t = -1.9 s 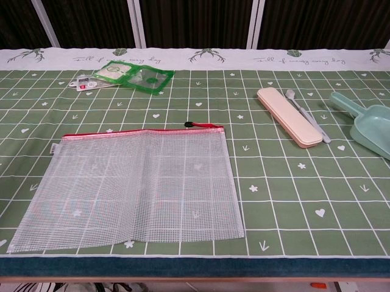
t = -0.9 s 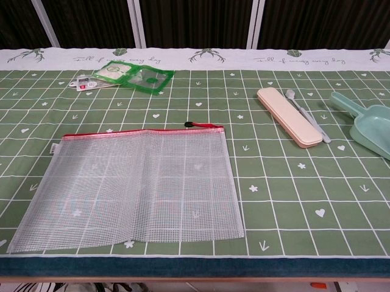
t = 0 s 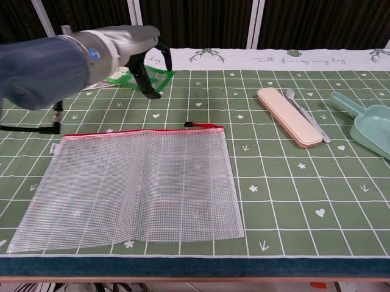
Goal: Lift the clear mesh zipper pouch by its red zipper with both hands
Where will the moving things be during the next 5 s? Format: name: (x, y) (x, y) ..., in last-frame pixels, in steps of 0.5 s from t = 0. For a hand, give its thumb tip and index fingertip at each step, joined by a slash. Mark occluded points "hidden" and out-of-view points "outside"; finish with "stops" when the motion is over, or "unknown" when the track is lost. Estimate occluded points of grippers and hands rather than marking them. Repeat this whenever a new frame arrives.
clear mesh pouch with red zipper: (139, 184) (139, 184) (139, 184) (139, 184) (139, 184) (139, 184) (139, 184) (145, 177) (173, 156) (192, 147) (195, 144)
left robot hand: (158, 97)/(170, 69) (190, 116)/(196, 99) (195, 126)/(200, 113) (196, 129)/(201, 118) (197, 131)/(200, 123) (198, 130)/(201, 124) (203, 117)/(207, 111) (217, 80)/(222, 72) (234, 34)/(240, 24) (250, 15)/(257, 5) (253, 9)/(260, 0)
right robot hand: outside outside outside outside outside outside outside outside outside (365, 82)/(361, 51) (273, 64)/(277, 54)

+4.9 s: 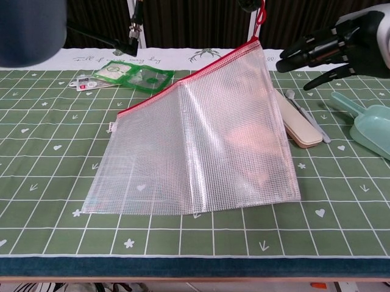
clear mesh pouch with red zipper: (195, 144) (196, 141) (198, 138) (199, 137) (199, 135) (200, 131) (212, 121) (222, 103) (219, 74) (218, 50) (227, 46)
left robot hand: (253, 9)/(260, 0) outside outside outside outside outside (195, 18)/(199, 9) (180, 20)/(183, 11) (130, 12)/(133, 6) (76, 2)/(81, 0) (72, 7)/(79, 1)
right robot hand: (277, 67)/(281, 55) (254, 53)/(261, 48) (237, 41)/(245, 41) (244, 36)/(248, 37) (247, 33)/(250, 35) (247, 25)/(251, 27) (249, 10)/(254, 13) outside outside outside outside

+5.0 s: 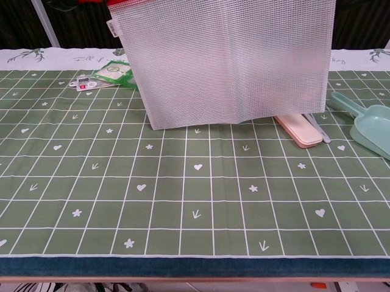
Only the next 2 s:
clear mesh pouch with red zipper: (227, 46) (236, 61) (233, 93) (230, 119) (230, 119)
left robot hand: (72, 7)/(79, 1) (80, 19)/(89, 2) (63, 43)/(53, 8) (50, 61)/(24, 12) outside

